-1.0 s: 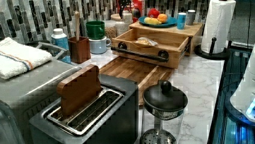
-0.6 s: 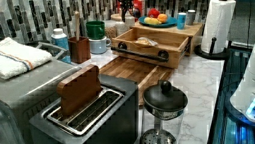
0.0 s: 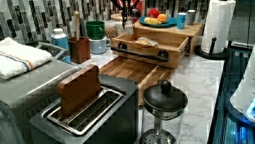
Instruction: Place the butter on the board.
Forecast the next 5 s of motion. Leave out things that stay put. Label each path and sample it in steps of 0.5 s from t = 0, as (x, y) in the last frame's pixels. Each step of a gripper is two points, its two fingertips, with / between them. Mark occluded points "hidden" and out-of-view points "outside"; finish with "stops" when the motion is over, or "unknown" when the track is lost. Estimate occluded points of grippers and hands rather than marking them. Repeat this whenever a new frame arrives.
pale butter stick: (129, 27) (131, 39) (132, 54) (125, 64) (123, 72) (127, 79) (134, 84) (137, 85) stops
black robot gripper: (124, 29)/(134, 27) (126, 39)/(137, 39) (127, 53)/(138, 54) (121, 62)/(131, 64) (119, 70)/(129, 73) (123, 77)/(132, 80) (128, 82)/(143, 85) (128, 82)/(150, 85) (124, 81)/(150, 84) (124, 81)/(149, 84) (122, 80)/(147, 84)

